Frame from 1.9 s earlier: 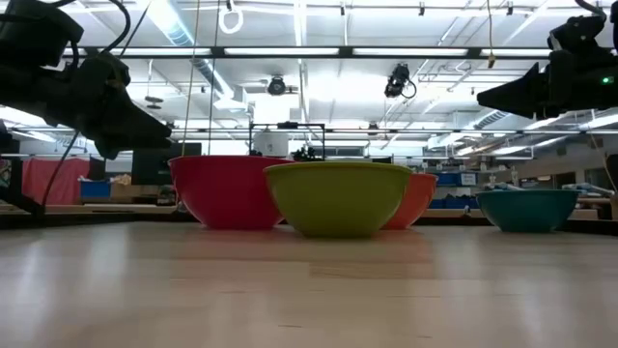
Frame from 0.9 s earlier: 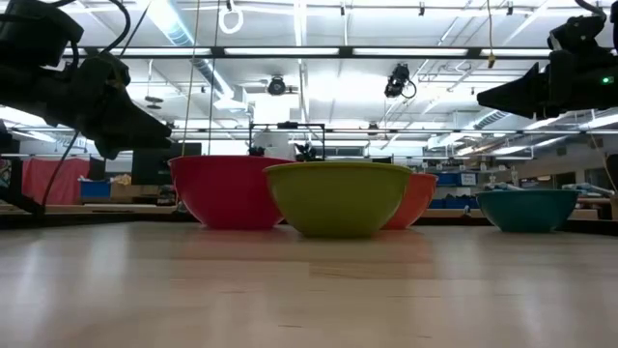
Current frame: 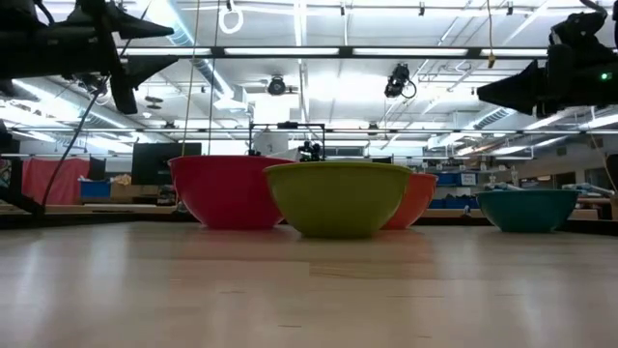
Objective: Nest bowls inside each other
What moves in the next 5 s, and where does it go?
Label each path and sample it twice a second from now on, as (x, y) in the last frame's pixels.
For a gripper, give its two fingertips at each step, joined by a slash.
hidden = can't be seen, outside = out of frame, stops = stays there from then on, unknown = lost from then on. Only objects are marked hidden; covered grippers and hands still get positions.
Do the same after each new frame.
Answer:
orange bowl: (388, 200) (388, 200) (388, 200) (388, 200) (388, 200) (388, 200) (388, 200) (369, 171) (350, 141) (304, 101) (262, 117)
robot's left gripper: (177, 57)/(173, 33) (174, 56)/(170, 31) (179, 48)/(178, 23) (187, 66)/(196, 30) (182, 72)/(194, 37) (182, 72)/(194, 37) (182, 72)/(195, 37) (187, 76)/(200, 42) (186, 74)/(199, 41) (183, 77)/(198, 47) (187, 64)/(200, 32)
robot's right gripper: (477, 88)/(478, 92) (478, 38)/(476, 56) (418, 17)/(418, 34) (379, 78)/(387, 86) (376, 127)/(390, 136) (411, 175)/(426, 176) (418, 196)/(431, 197) (427, 202)/(428, 202) (409, 161)/(409, 161) (334, 115)/(334, 115) (295, 126)/(295, 126)

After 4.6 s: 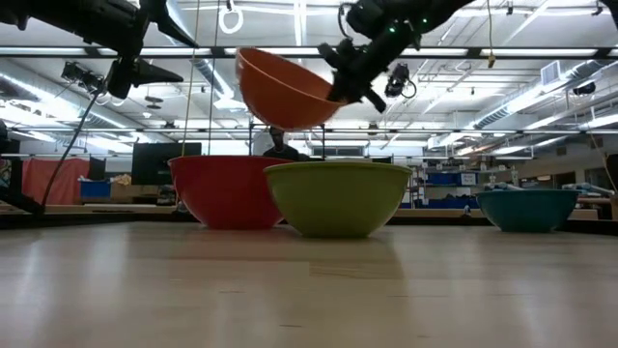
orange bowl: (288, 90) (256, 124) (243, 167) hidden hidden hidden hidden hidden hidden hidden hidden
lime green bowl: (338, 197) (338, 197) (338, 197) (338, 197) (339, 197) (339, 197) (339, 197) (339, 197) (325, 160) (311, 123) (285, 93)
robot's left gripper: (183, 77)/(199, 47) (188, 64)/(200, 32) (189, 63)/(201, 31) (189, 63)/(201, 31) (191, 66)/(203, 33) (193, 73)/(204, 39) (195, 76)/(206, 43) (198, 84)/(211, 52) (201, 88)/(214, 56) (204, 81)/(216, 47) (202, 82)/(215, 50)
robot's right gripper: (323, 108)/(323, 109) (291, 135)/(291, 135) (276, 167)/(278, 169) (282, 134)/(296, 142) (326, 134)/(334, 145) (316, 76)/(323, 85) (336, 76)/(344, 86) (373, 181)/(381, 187) (381, 210)/(385, 212) (382, 165)/(382, 165) (309, 113)/(310, 113)

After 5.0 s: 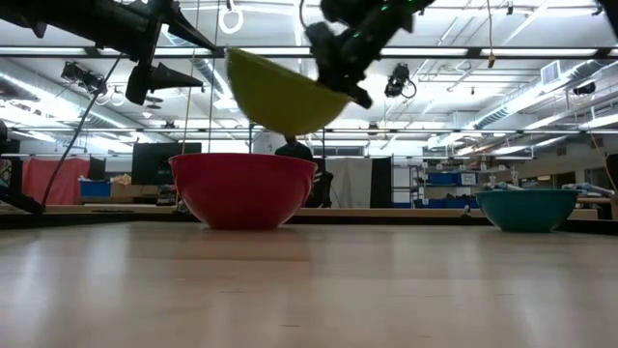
lime green bowl: (285, 93) (248, 138) (249, 177) hidden hidden hidden hidden hidden hidden hidden hidden
teal bowl: (527, 210) (527, 210) (527, 210) (527, 210) (527, 210) (527, 210) (527, 210) (527, 210) (527, 210) (521, 198) (530, 204)
robot's left gripper: (202, 82)/(215, 50) (205, 49)/(216, 15) (205, 47)/(216, 12) (205, 50)/(216, 15) (204, 51)/(215, 17) (202, 60)/(214, 26) (205, 66)/(218, 34) (219, 79)/(236, 48) (224, 80)/(240, 48) stops
robot's right gripper: (309, 113)/(310, 113) (274, 149)/(275, 149) (273, 167)/(279, 169) (281, 143)/(295, 152) (324, 123)/(337, 129) (352, 87)/(362, 92) (383, 91)/(393, 97) (465, 167)/(477, 166) (497, 190)/(504, 186) (502, 207)/(507, 202) (484, 197)/(488, 195)

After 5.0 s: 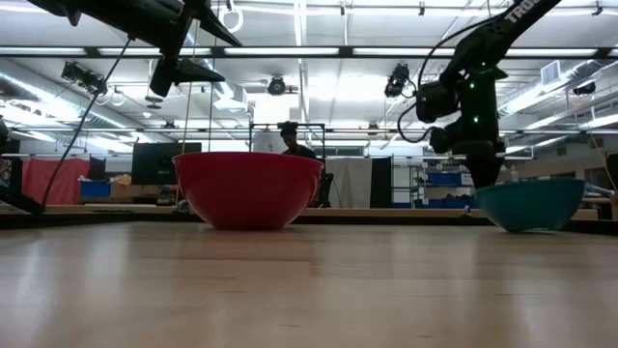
teal bowl: (530, 204) (527, 208) (525, 210) (516, 207) (403, 151) (336, 139) (286, 140) (256, 141) hidden hidden hidden
robot's left gripper: (224, 78)/(241, 47) (225, 77)/(241, 46) (225, 77)/(241, 46) (225, 77)/(241, 46) (221, 80)/(238, 52) (208, 59)/(223, 31) (206, 58)/(220, 28) (208, 57)/(221, 26) (209, 56)/(222, 24) (207, 67)/(221, 35) (208, 66)/(221, 34)
robot's right gripper: (484, 197)/(488, 195) (487, 183)/(485, 181) (516, 203)/(507, 202) (515, 202)/(515, 202) (411, 158)/(411, 159) (332, 117)/(332, 118) (287, 118)/(288, 119) (283, 170)/(285, 171) (285, 165)/(297, 174) (302, 124)/(316, 137) (357, 68)/(346, 89)

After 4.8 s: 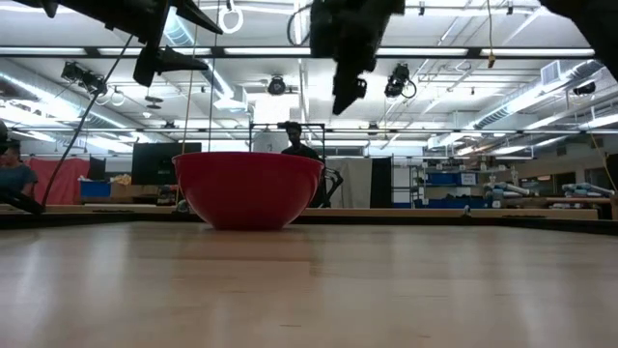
small pink bowl: hidden hidden hidden hidden hidden hidden hidden (409, 136) (268, 116) hidden hidden
robot's left gripper: (208, 66)/(221, 34) (208, 67)/(221, 34) (208, 67)/(221, 34) (208, 67)/(221, 33) (208, 67)/(221, 34) (208, 67)/(221, 34) (208, 68)/(221, 35) (208, 68)/(221, 35) (200, 60)/(215, 31) (184, 96)/(206, 79) (184, 103)/(207, 87)
robot's right gripper: (336, 94)/(335, 112) (399, 45)/(379, 65) outside/(604, 128) outside outside outside outside (412, 131)/(411, 131) (289, 113)/(290, 113) (274, 167)/(275, 167) (281, 172)/(289, 176)

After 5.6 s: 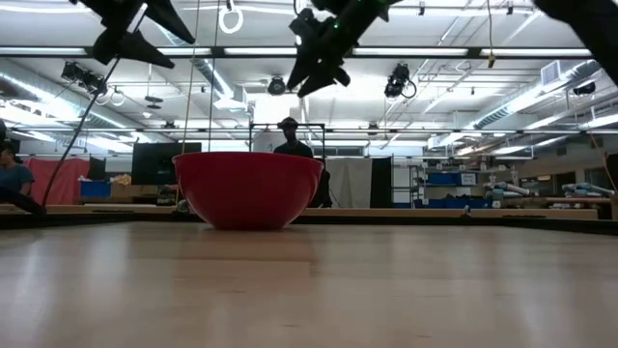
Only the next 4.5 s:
robot's left gripper: (174, 66)/(194, 44) (173, 71)/(184, 38) (161, 78)/(162, 52) (164, 77)/(164, 58) (162, 57)/(161, 46) (164, 60)/(164, 57) (169, 104)/(169, 103) stops
robot's right gripper: (289, 88)/(298, 96) (333, 65)/(340, 76) (412, 59)/(415, 77) (448, 101)/(450, 121) (455, 95)/(455, 109) (463, 74)/(461, 84) (463, 84)/(460, 88) stops

